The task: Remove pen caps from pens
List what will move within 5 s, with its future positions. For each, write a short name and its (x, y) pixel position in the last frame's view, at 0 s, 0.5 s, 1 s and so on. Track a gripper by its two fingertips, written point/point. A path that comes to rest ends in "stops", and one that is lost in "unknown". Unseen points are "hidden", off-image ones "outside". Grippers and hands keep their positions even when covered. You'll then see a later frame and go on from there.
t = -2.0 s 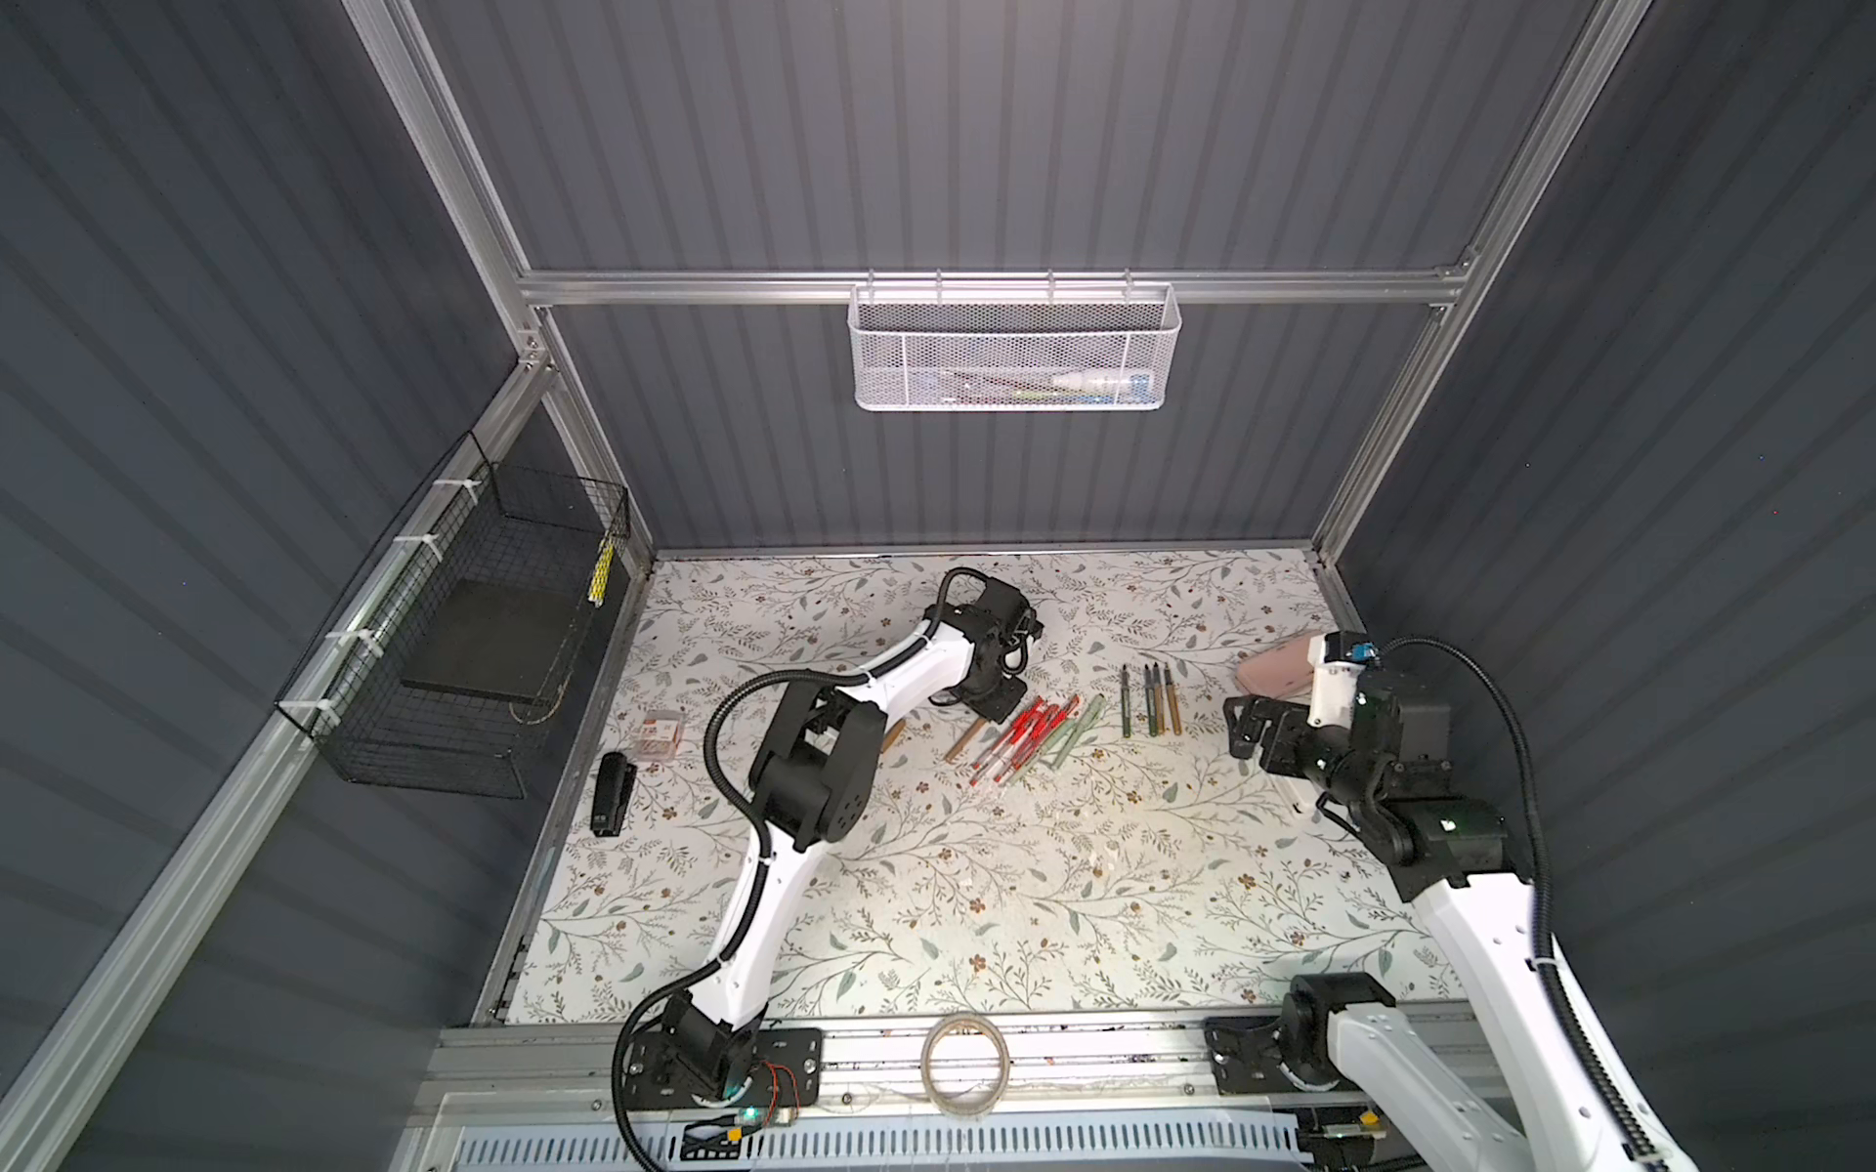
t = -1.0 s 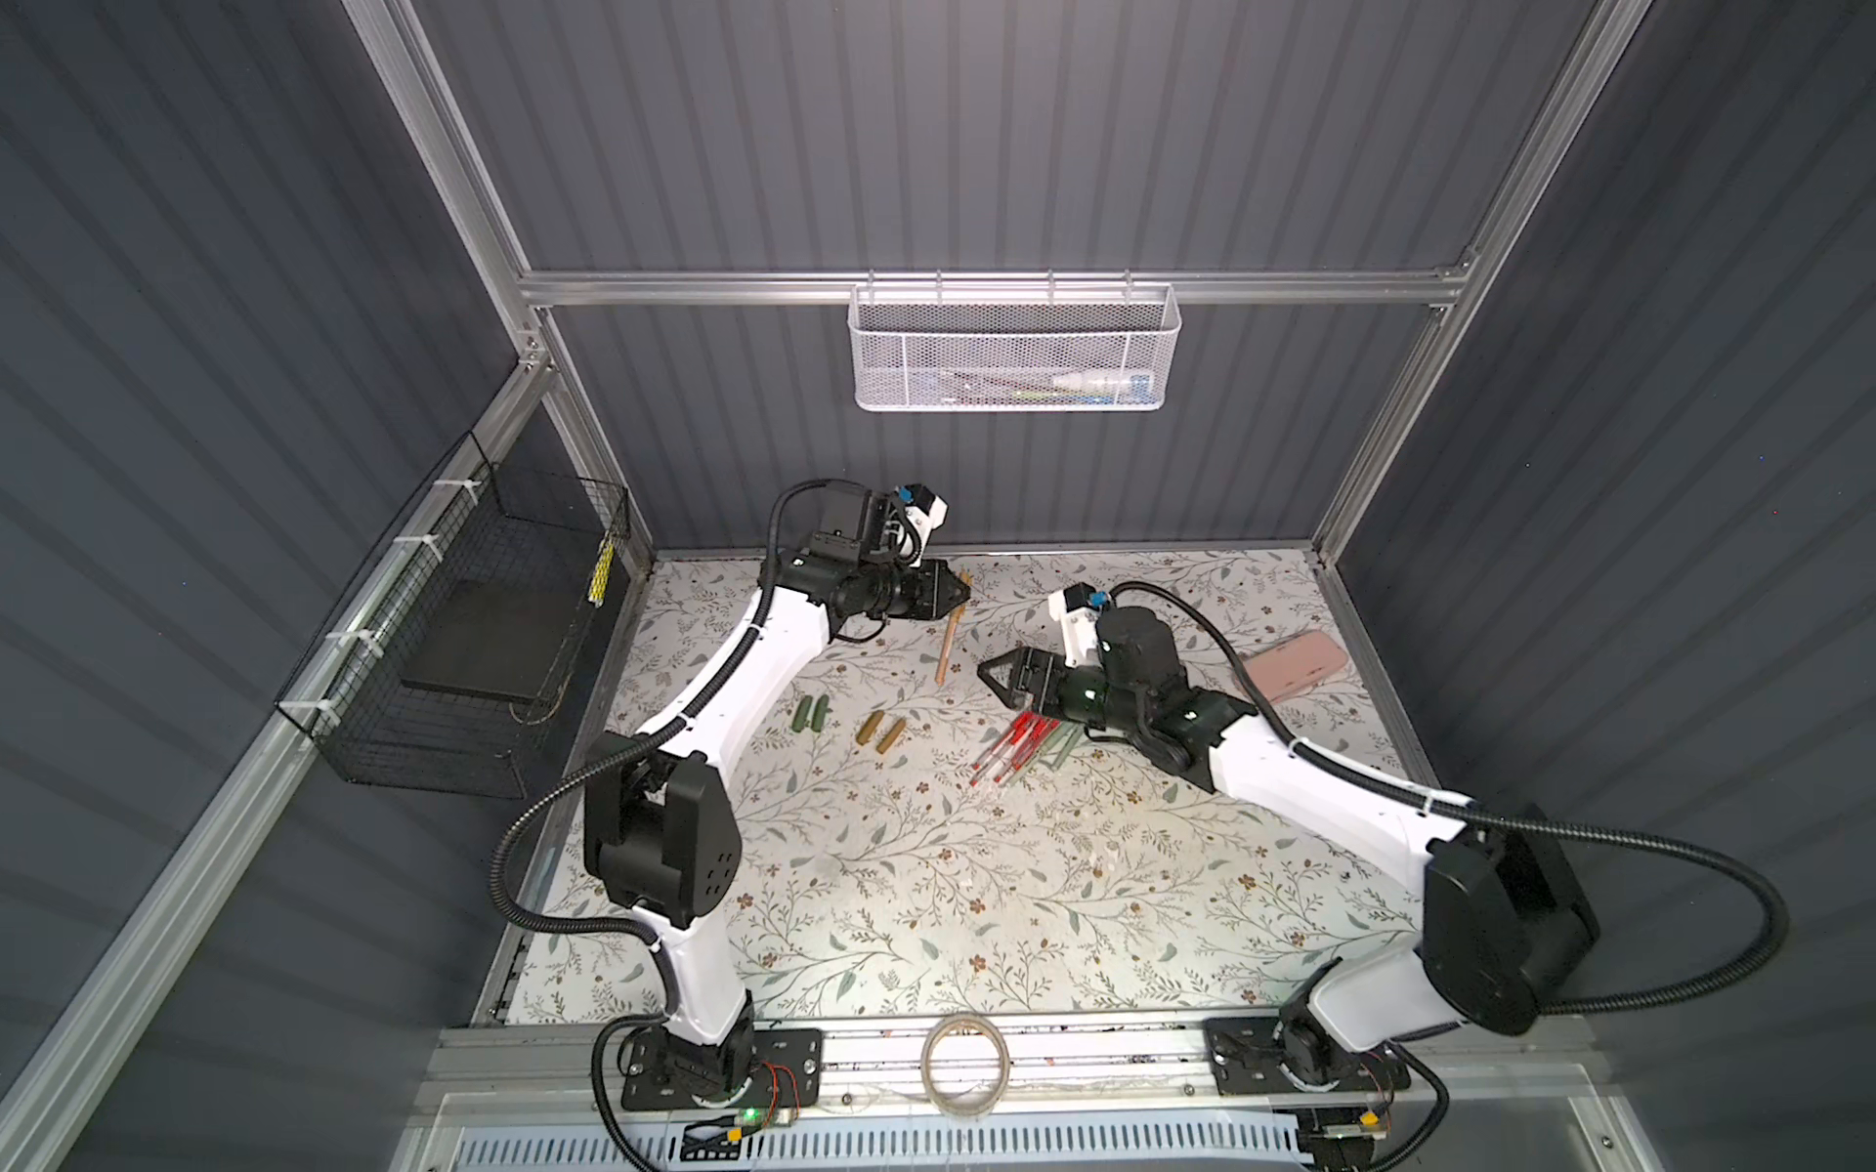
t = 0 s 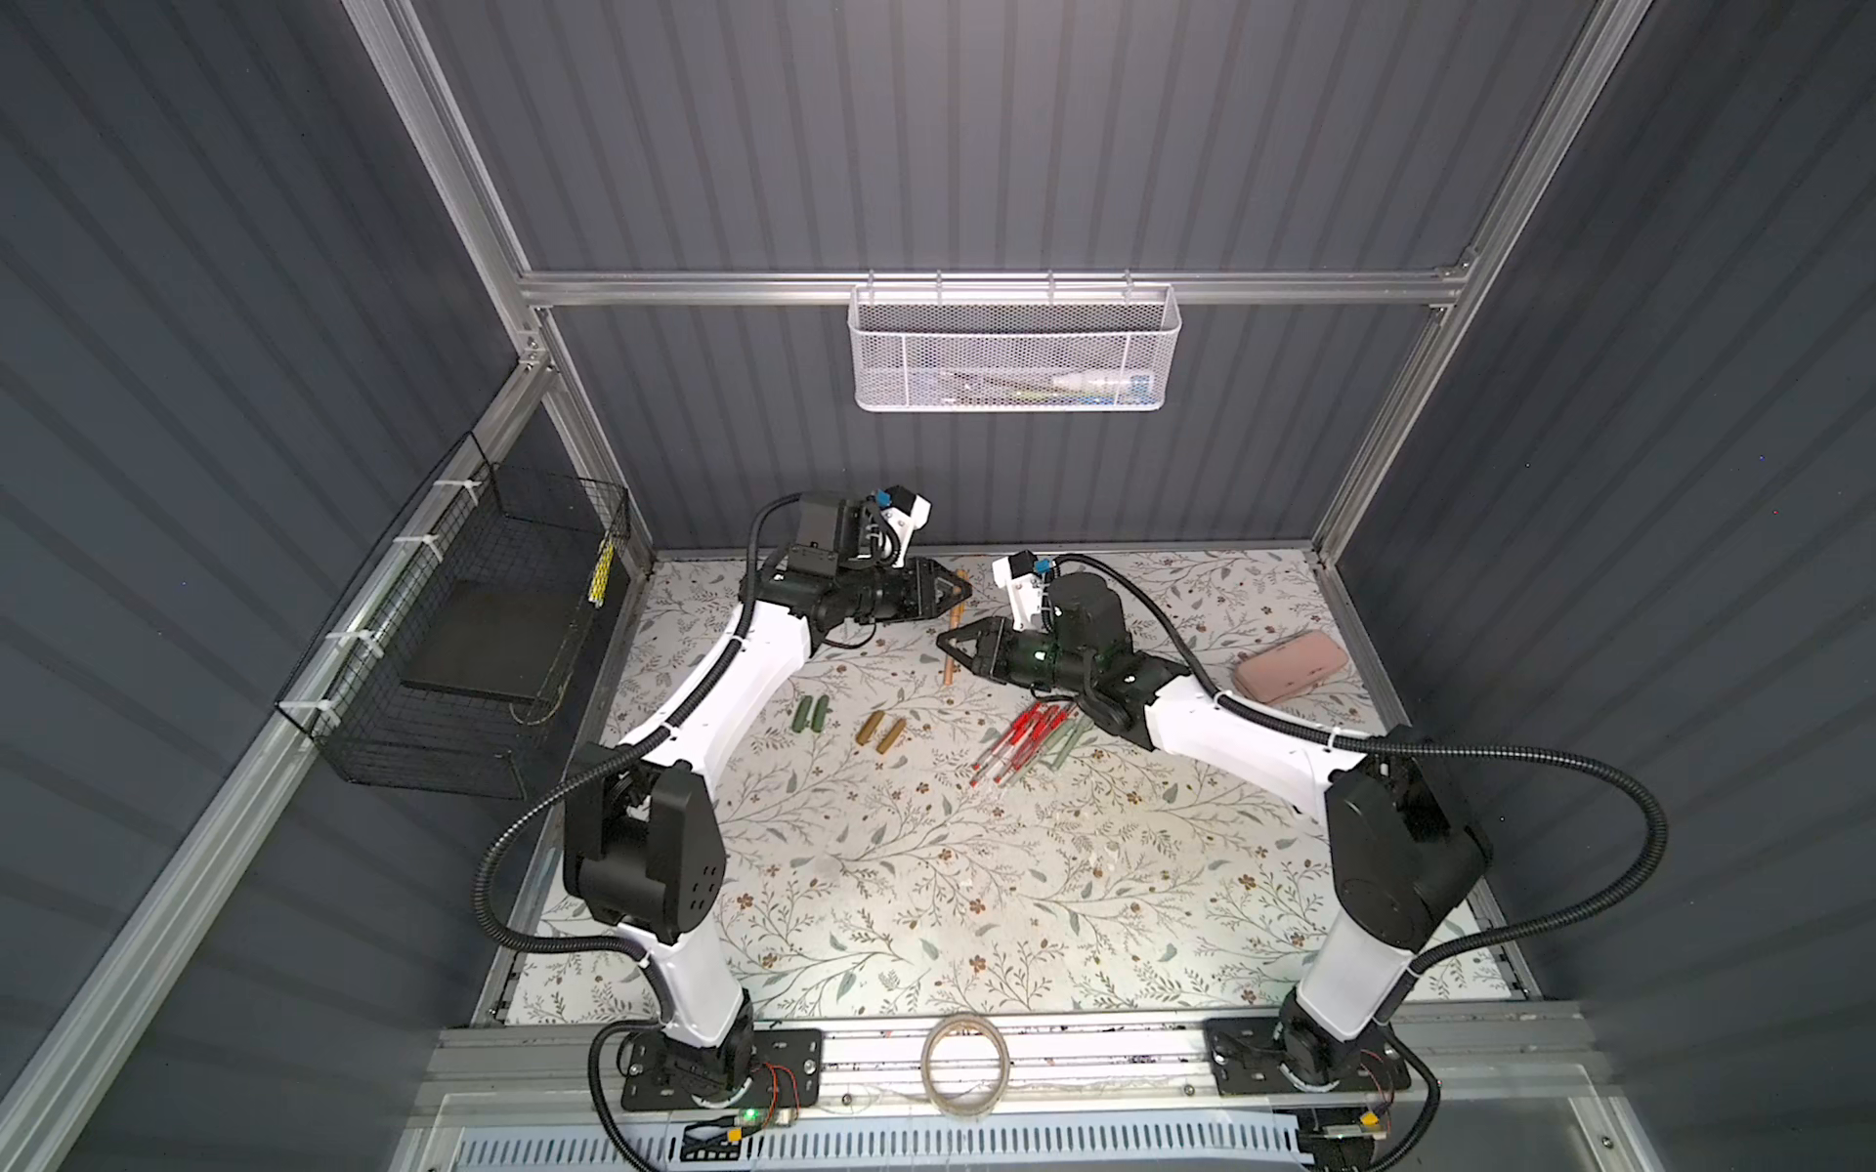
tan pen body: (953, 642) (967, 642) (966, 645) (954, 649) (952, 653) (971, 676) (990, 699) (1082, 691) (1153, 700) (1194, 723) (1222, 715)
tan pen cap: (961, 592) (974, 592) (972, 595) (958, 598) (948, 594) (914, 568) (880, 541) (909, 648) hidden hidden hidden
robot's left gripper: (955, 593)/(971, 590) (941, 587)/(960, 582) (953, 595)/(961, 589) (956, 597)/(963, 593) (959, 597)/(960, 595) (924, 540)/(926, 538) (877, 510)/(880, 509) (915, 647)/(921, 647) (915, 733)/(922, 734) (921, 747)/(928, 749) (906, 734)/(930, 742)
robot's right gripper: (943, 636)/(945, 637) (969, 647)/(971, 648) (955, 647)/(956, 648) (940, 649)/(941, 649) (938, 653)/(939, 654) (935, 685)/(935, 685) (966, 720)/(967, 721) (1071, 689)/(1073, 689) (1151, 705)/(1155, 706) (1179, 727)/(1184, 728) (1210, 720)/(1215, 722)

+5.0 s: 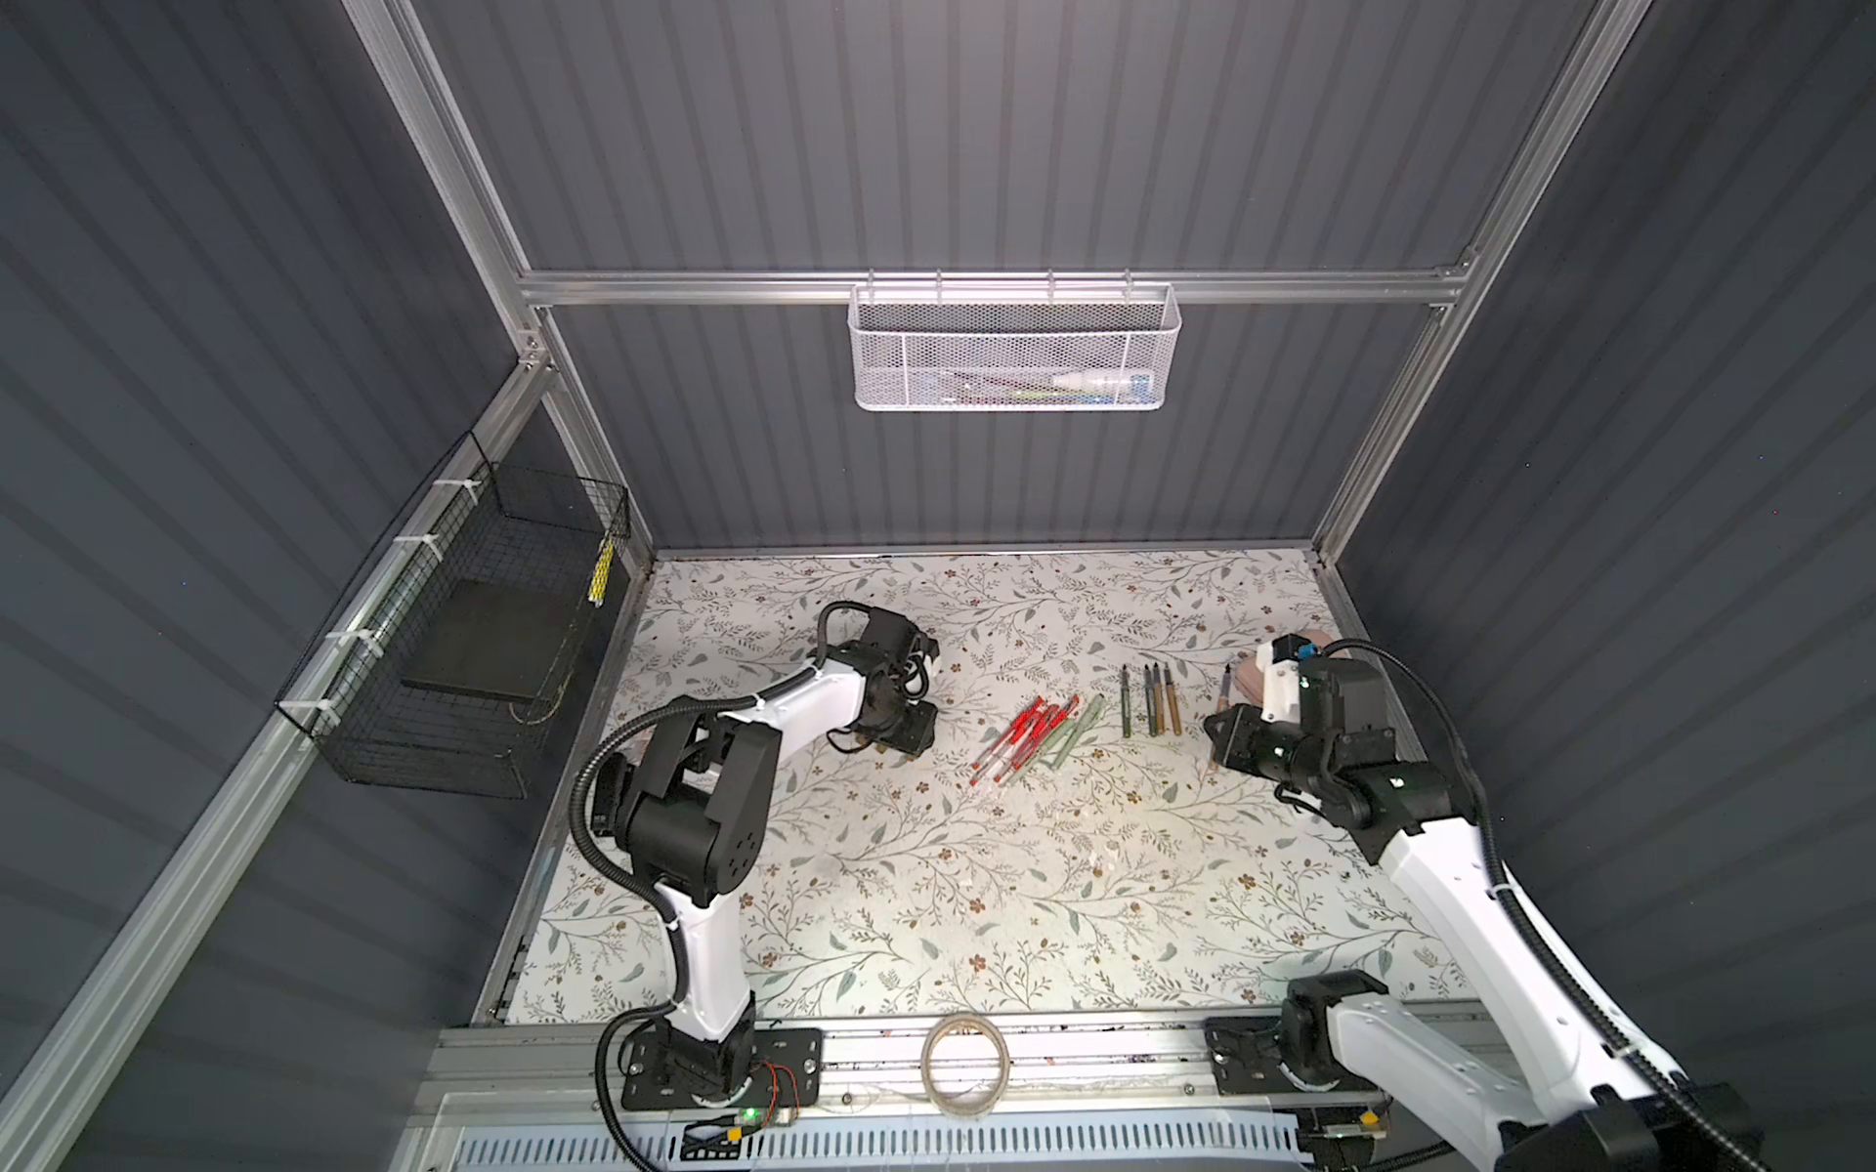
light green pen cap: (1091, 709) (1091, 709) (1091, 709) (1091, 709) (1091, 709) (1091, 709) hidden hidden hidden hidden (1052, 683)
robot's left gripper: (906, 734)/(930, 742) (874, 693)/(915, 705) (811, 674)/(868, 679) (799, 672)/(855, 673) (791, 671)/(848, 669) (788, 670)/(846, 667) (788, 667)/(845, 664) (788, 667)/(845, 664) (787, 667)/(844, 663) (791, 666)/(847, 662) (831, 667)/(874, 656)
robot's right gripper: (1210, 720)/(1215, 722) (1221, 693)/(1226, 695) (1206, 685)/(1210, 686) (1195, 683)/(1200, 684) (1188, 689)/(1203, 692) (1172, 665)/(1203, 672) (1073, 711)/(1103, 719) (1067, 717)/(1090, 724) (1067, 733)/(1081, 736) (1083, 754)/(1089, 755) (1059, 722)/(1064, 723)

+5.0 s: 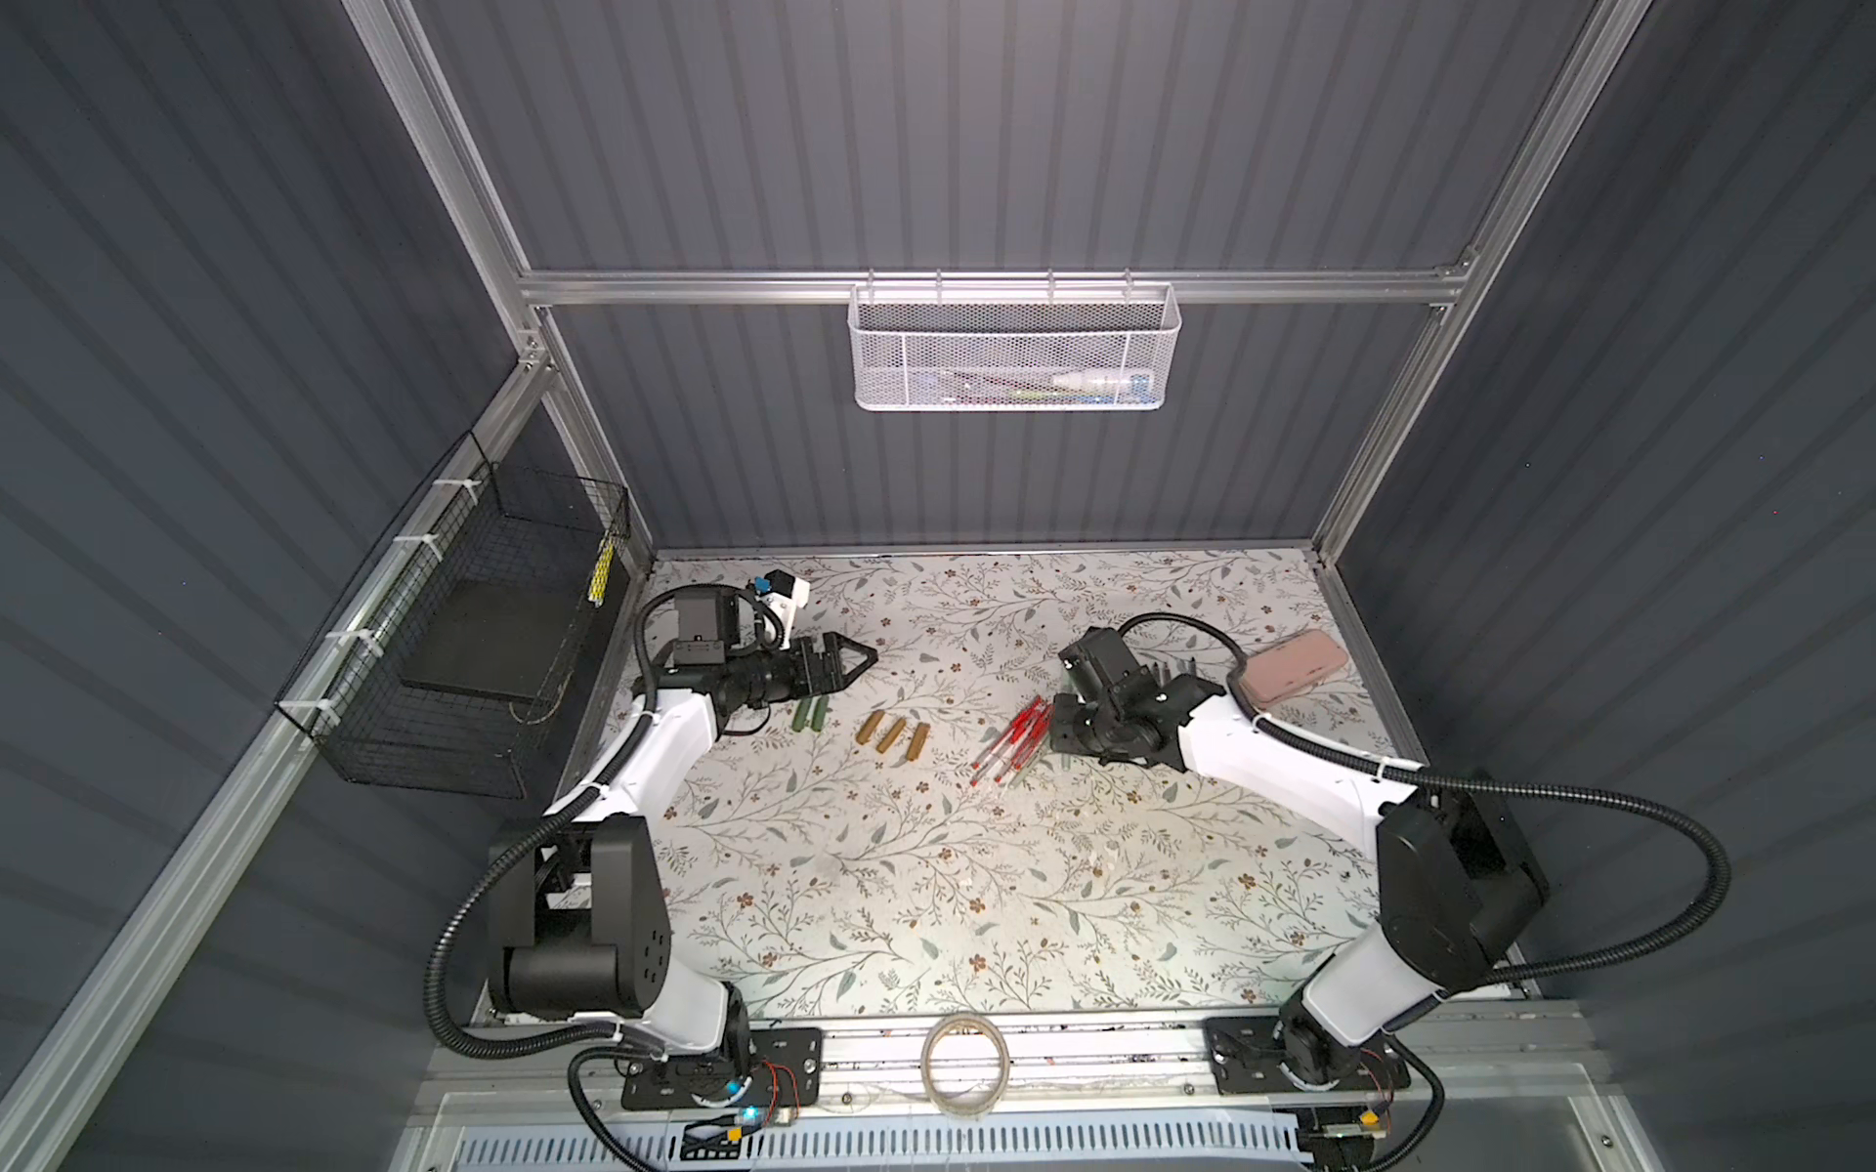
light green pen body: (1055, 732) (976, 730) (944, 732) (926, 732) (919, 730) (954, 782) (1016, 813) (1103, 803) (1159, 798) (1166, 799) (1179, 783)
light green pen cap: (1052, 683) (970, 680) (939, 682) (925, 685) (919, 683) (866, 646) (835, 624) hidden hidden hidden (809, 776)
robot's left gripper: (831, 667)/(874, 656) (912, 690)/(941, 682) (917, 692)/(939, 686) (926, 690)/(930, 689) (926, 688)/(930, 686) (876, 655)/(880, 652) (829, 673)/(835, 671) (805, 768)/(812, 766) (801, 785)/(809, 783) (786, 777)/(814, 771) (748, 722)/(811, 716)
robot's right gripper: (1059, 722)/(1065, 723) (968, 724)/(973, 724) (926, 730)/(931, 729) (914, 726)/(919, 726) (907, 721)/(914, 720) (919, 771)/(924, 770) (1002, 780)/(1007, 780) (1118, 781)/(1123, 782) (1157, 799)/(1162, 800) (1162, 794)/(1167, 795) (1180, 770)/(1185, 771)

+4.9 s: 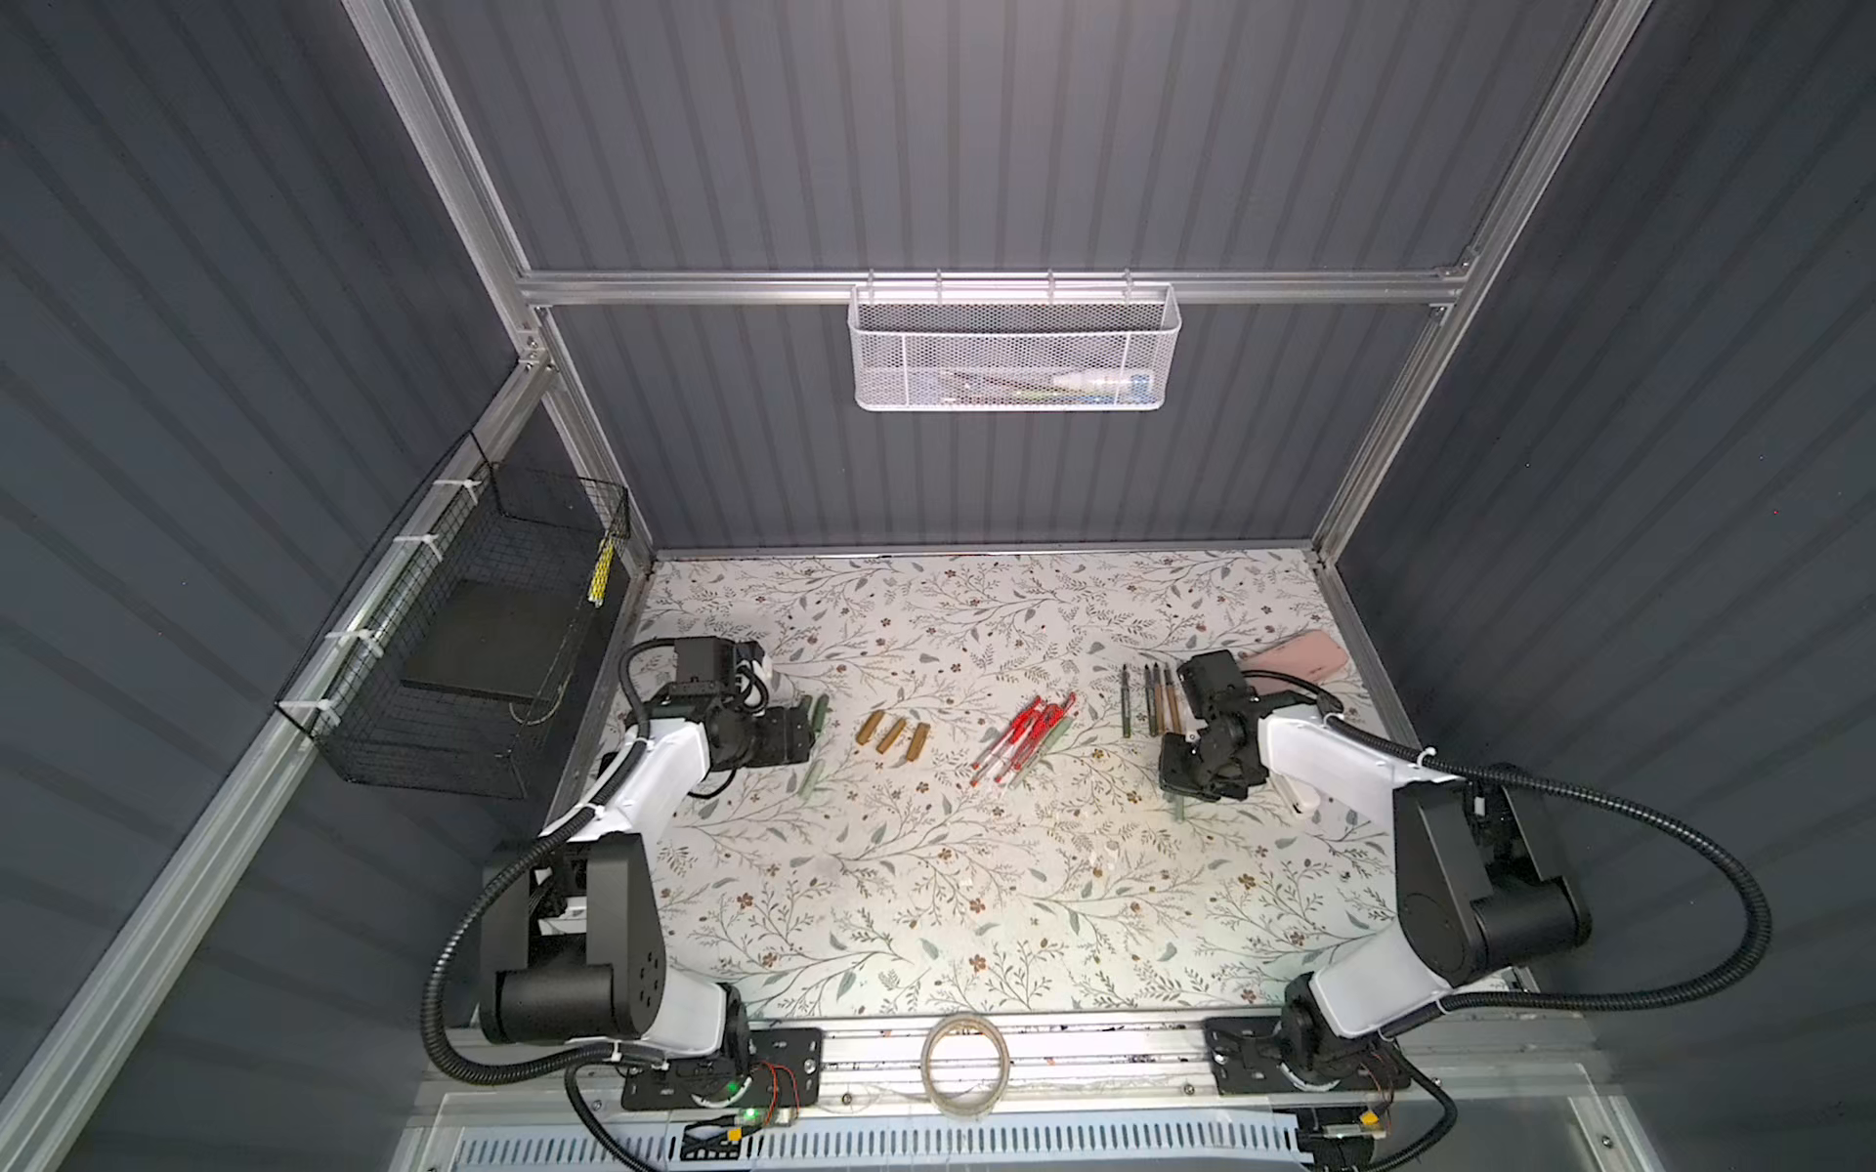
robot's left gripper: (753, 745)/(812, 739) (772, 672)/(837, 668) stops
robot's right gripper: (1173, 777)/(1178, 779) (1200, 786)/(1205, 786) (1196, 783)/(1208, 784) (1195, 754)/(1220, 757) (1155, 724)/(1188, 735) (1078, 729)/(1113, 737) (1041, 719)/(1075, 726) (1032, 735)/(1063, 740) (1046, 750)/(1070, 753) (1051, 758)/(1074, 760) (1068, 775)/(1085, 775)

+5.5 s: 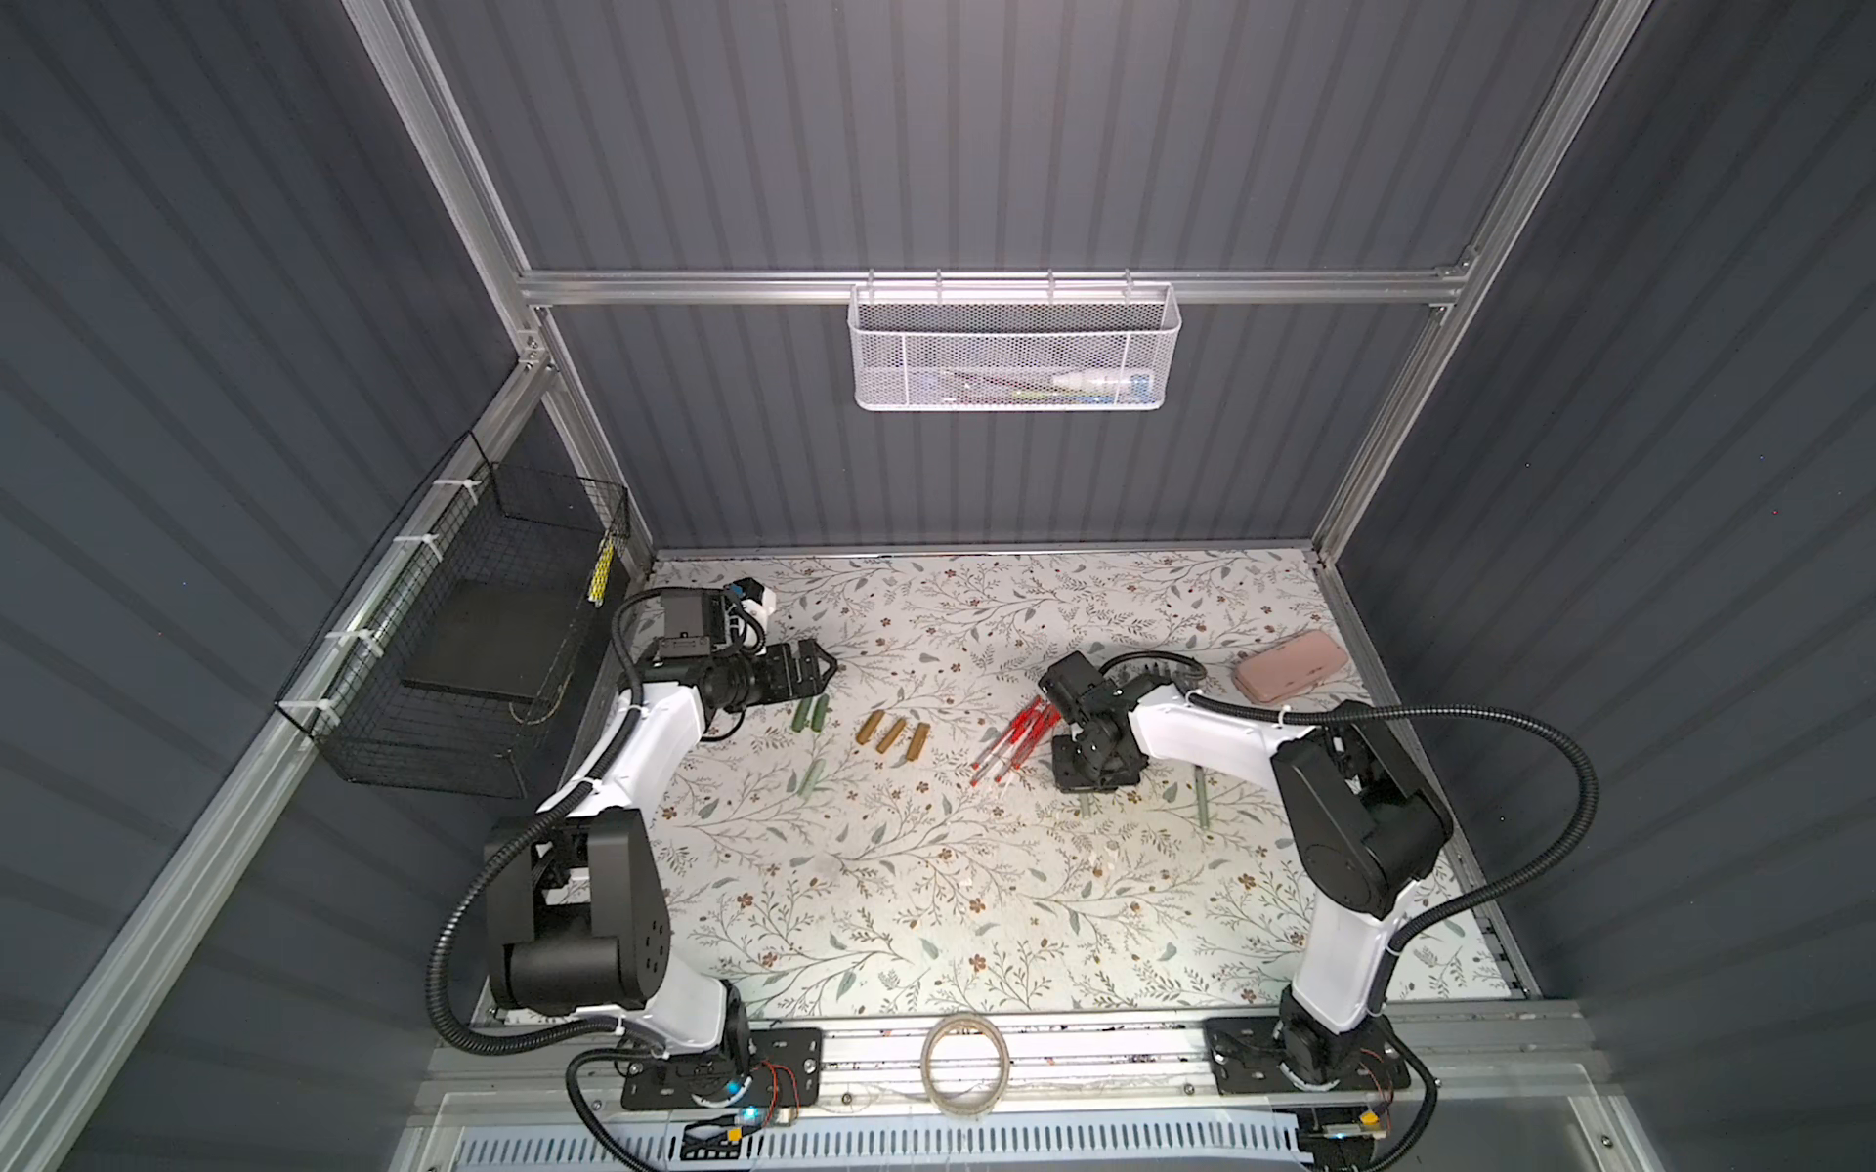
light green pen body: (1064, 762) (1070, 756) (1055, 744) (1014, 739) (987, 734) (975, 735) (969, 735) (966, 737) (964, 738) (961, 741) (979, 761)
light green pen cap: hidden hidden (1052, 697) (1008, 690) (981, 686) (971, 688) (967, 689) (964, 689) (963, 687) (958, 687) (925, 674)
robot's left gripper: (776, 678)/(834, 666) (823, 652)/(863, 631) (898, 661)/(925, 642) (927, 674)/(956, 665) (947, 690)/(976, 684) (961, 699)/(987, 694) (966, 689)/(978, 688) (968, 692)/(974, 691) (968, 691)/(973, 690) (961, 685)/(966, 683) (895, 645)/(899, 642)
robot's right gripper: (1073, 775)/(1080, 775) (1078, 764)/(1084, 764) (1055, 744)/(1061, 744) (1003, 734)/(1009, 733) (974, 721)/(980, 720) (961, 728)/(967, 727) (958, 729)/(964, 728) (958, 737)/(968, 735) (950, 735)/(968, 732) (952, 733)/(957, 733) (971, 793)/(977, 792)

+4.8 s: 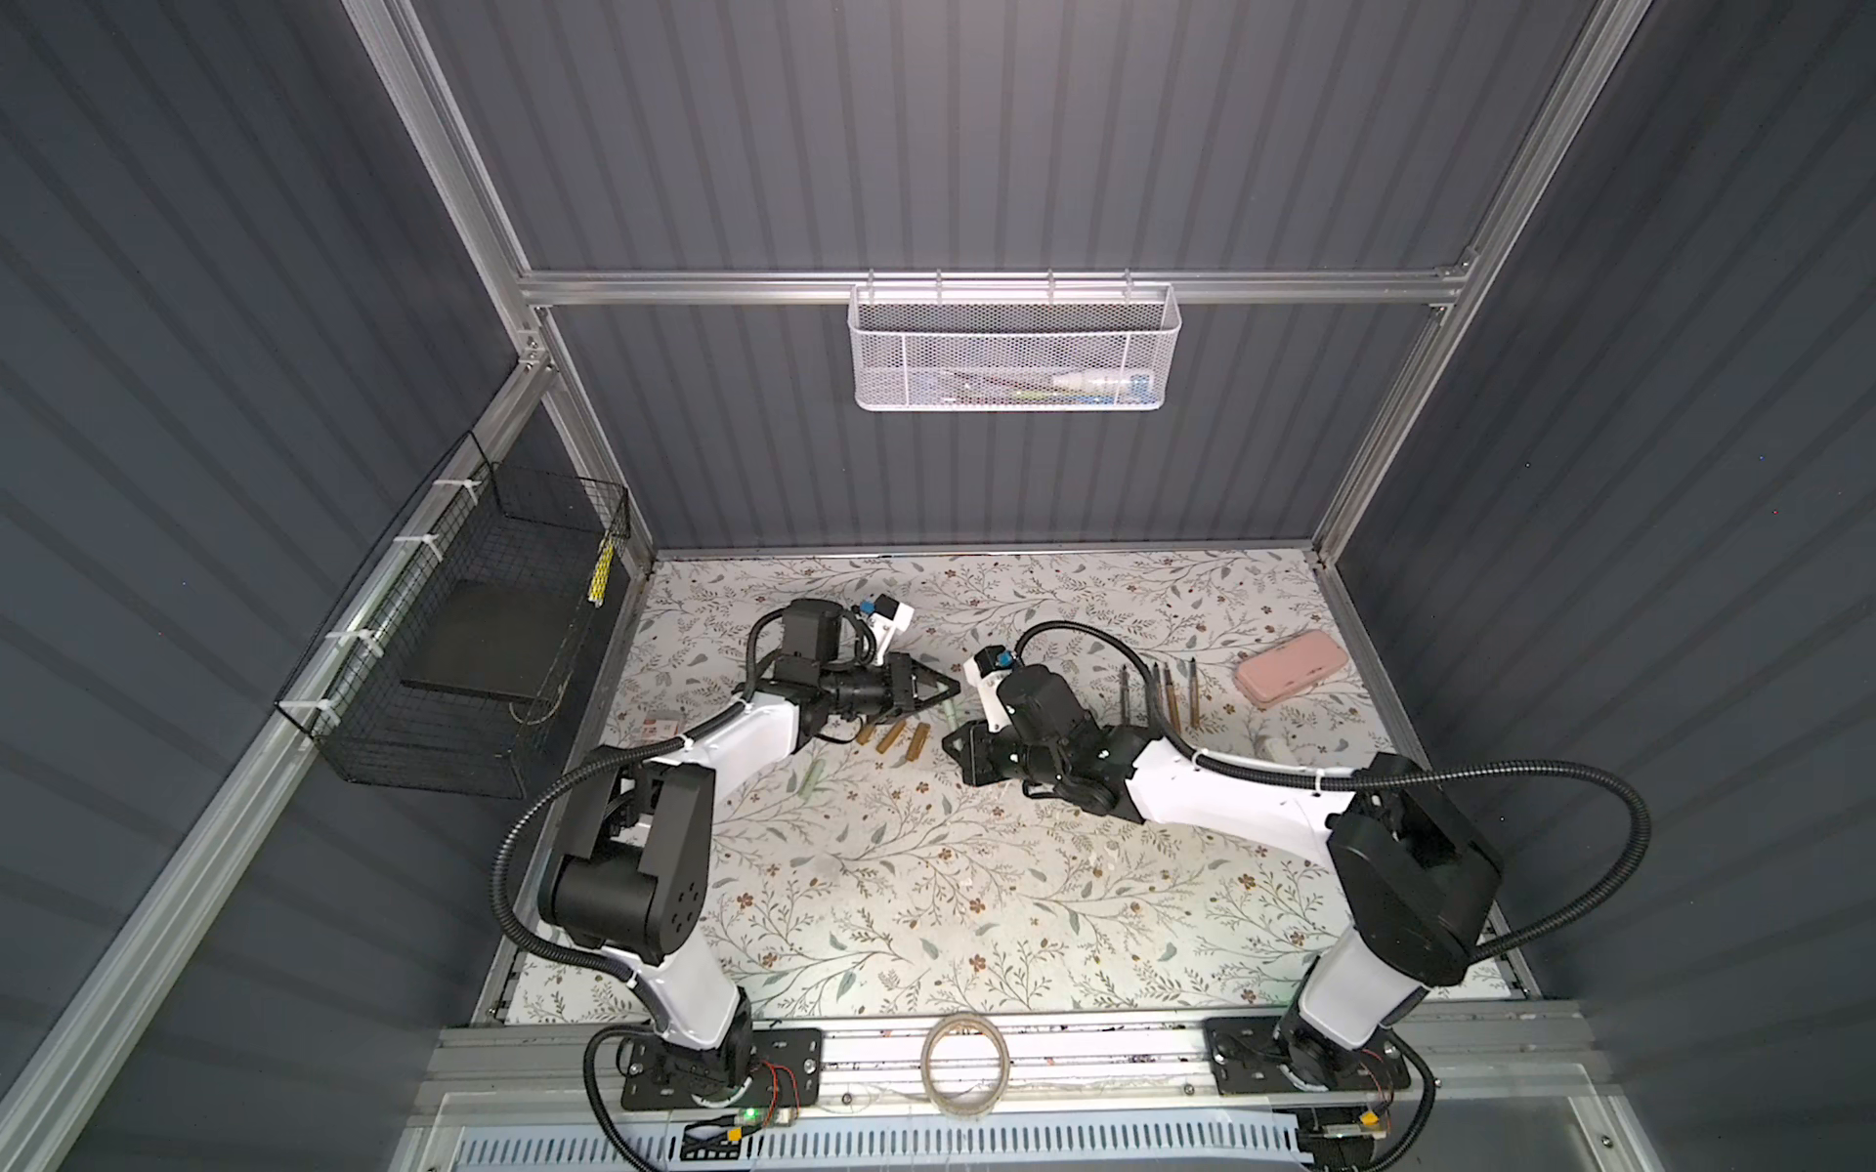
light green pen body: (956, 744) (1014, 786) (1096, 778) (1140, 781) (1168, 788) stops
light green pen cap: (953, 689) (884, 652) (861, 736) (847, 768) (835, 776) stops
robot's left gripper: (949, 687)/(953, 684) (869, 638)/(874, 635) (856, 735)/(863, 733) (844, 785)/(852, 785) (829, 778)/(841, 778) (822, 771)/(841, 771) (803, 684)/(859, 690) (802, 701)/(862, 696) (794, 693)/(851, 683) stops
robot's right gripper: (948, 739)/(953, 738) (1005, 802)/(1010, 802) (1091, 777)/(1097, 778) (1138, 780)/(1144, 781) (1167, 796)/(1173, 797) (1172, 795)/(1178, 796) (1176, 789)/(1182, 790) (1171, 786)/(1177, 787) (1165, 779)/(1179, 781) (1159, 760)/(1183, 765) (1062, 714)/(1091, 721)

